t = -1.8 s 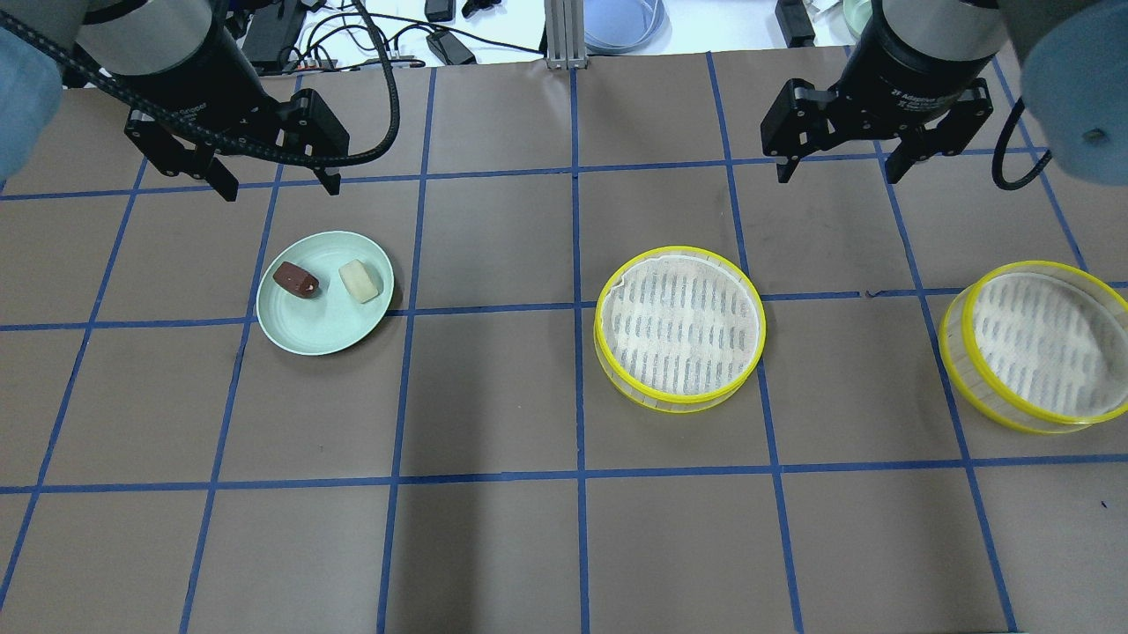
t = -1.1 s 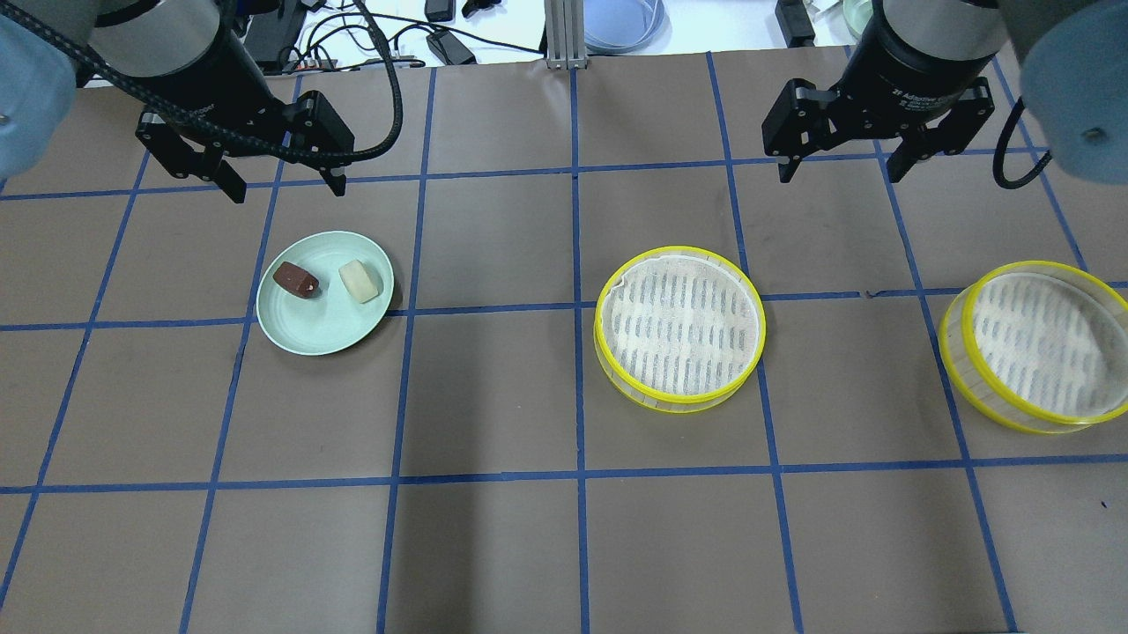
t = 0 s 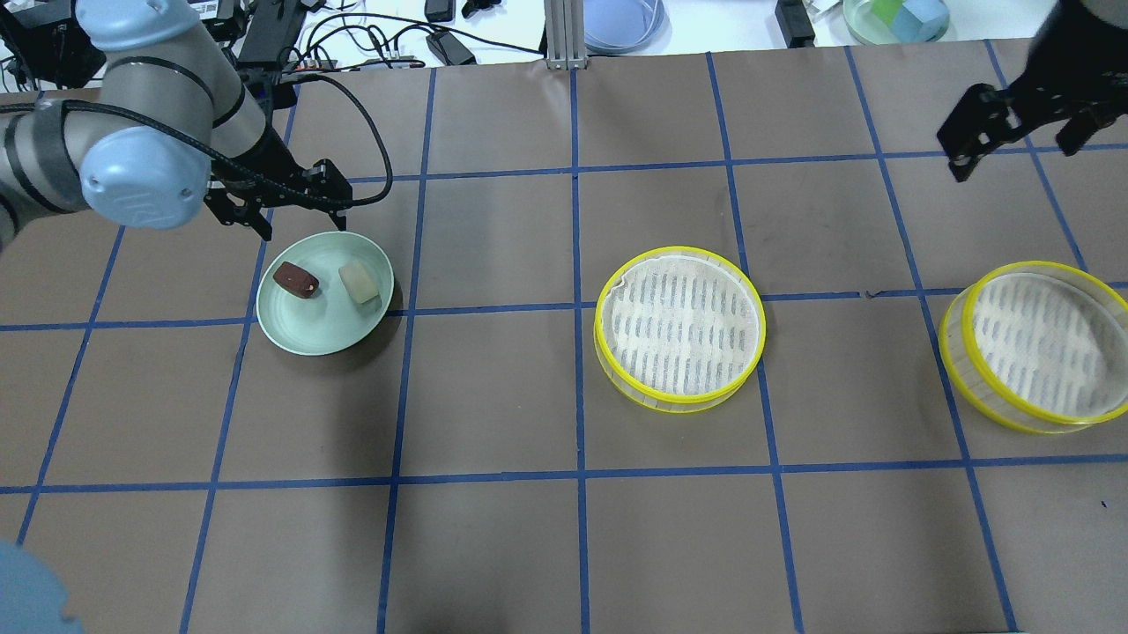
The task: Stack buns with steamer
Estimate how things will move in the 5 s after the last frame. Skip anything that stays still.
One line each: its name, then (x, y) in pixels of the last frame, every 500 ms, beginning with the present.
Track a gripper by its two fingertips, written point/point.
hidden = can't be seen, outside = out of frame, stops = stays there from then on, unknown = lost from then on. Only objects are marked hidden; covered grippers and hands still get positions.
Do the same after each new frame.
white bun: (358, 280) (358, 280) (358, 280) (358, 282) (359, 288) (358, 270) (403, 264) (514, 275) (622, 300) (673, 317) (683, 324)
yellow-rimmed steamer tray: (1038, 347) (1038, 347) (1038, 347) (1038, 347) (1045, 360) (1058, 358) (1066, 339) (1066, 308) (1057, 290) (1054, 287) (980, 267)
robot's left gripper: (287, 251)/(351, 241) (317, 263)/(375, 251) (325, 273)/(378, 261) (332, 282)/(376, 271) (351, 290)/(367, 285) (351, 263)/(356, 262) (402, 256)/(407, 255) (541, 271)/(546, 270) (631, 298)/(636, 297) (648, 311)/(667, 308) (627, 296)/(697, 286)
robot's right gripper: (1020, 180)/(1116, 156) (1117, 262)/outside outside outside outside outside outside outside outside outside outside

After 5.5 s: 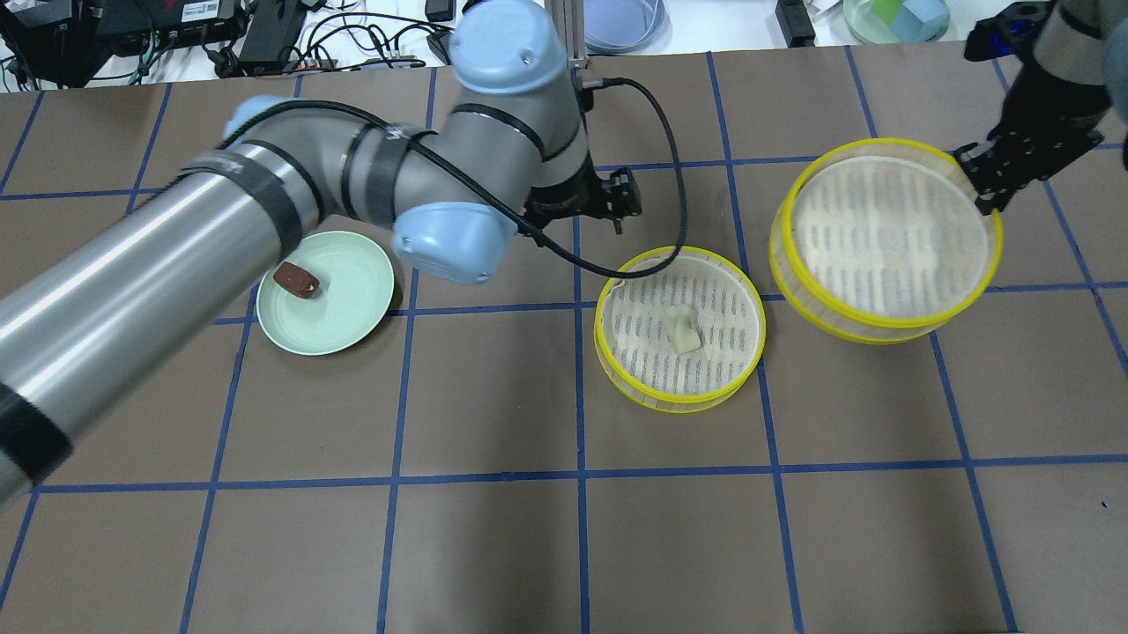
brown bun: (296, 278) (296, 278) (296, 278) (296, 278) (296, 278) (296, 278) (296, 278) (299, 275) (311, 262) (384, 244) (499, 248)
yellow-rimmed steamer tray: (886, 241) (767, 266) (686, 290) (687, 306) stops
robot's left gripper: (544, 240)/(615, 228) (394, 220)/(463, 207) (299, 248)/(364, 235) (279, 263)/(341, 251) (272, 276)/(331, 263) (275, 290)/(327, 277) (277, 285)/(326, 273) (295, 281)/(313, 277) (302, 262)/(307, 261) (369, 237)/(375, 237) (507, 240)/(513, 239)
robot's right gripper: (980, 208)/(988, 207) (808, 242)/(815, 241) (770, 272)/(777, 271) (770, 287)/(777, 286) (768, 290)/(774, 289) (755, 265)/(799, 259) (766, 207)/(854, 198) (779, 141)/(880, 142) (789, 139)/(893, 139) stops

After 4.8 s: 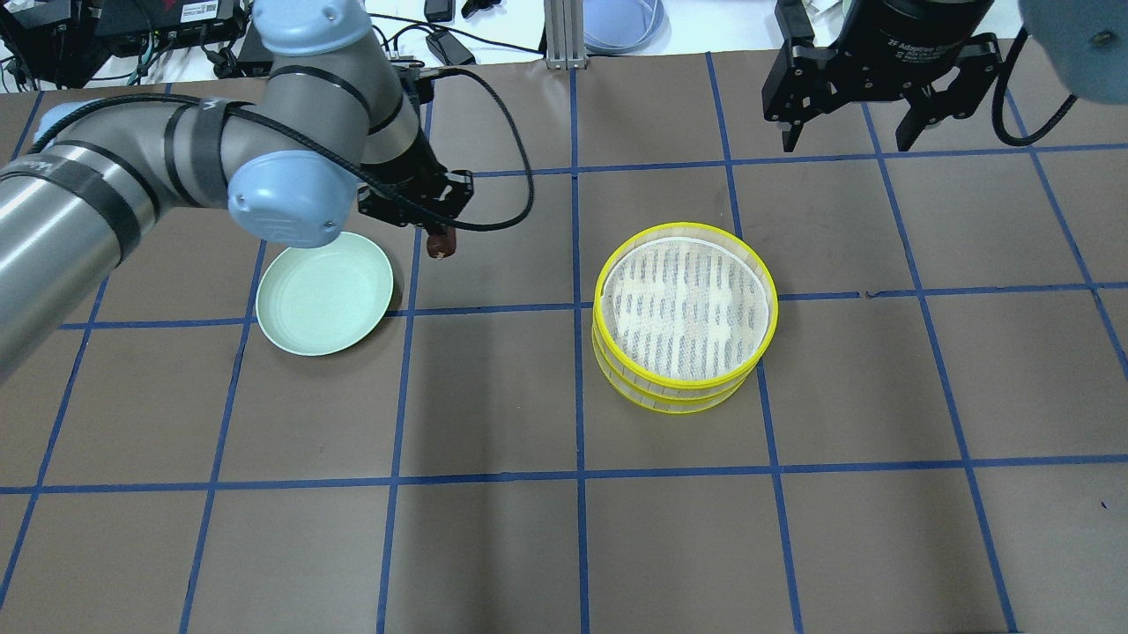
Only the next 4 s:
brown bun: (441, 238) (565, 260) (633, 283) (643, 302) (633, 317) stops
robot's left gripper: (437, 234)/(443, 233) (566, 252)/(572, 251) (633, 279)/(639, 277) (638, 289)/(677, 278) (611, 275)/(685, 255) (497, 208)/(572, 191) (346, 169)/(431, 155) (276, 167)/(373, 156) (257, 173)/(355, 166)

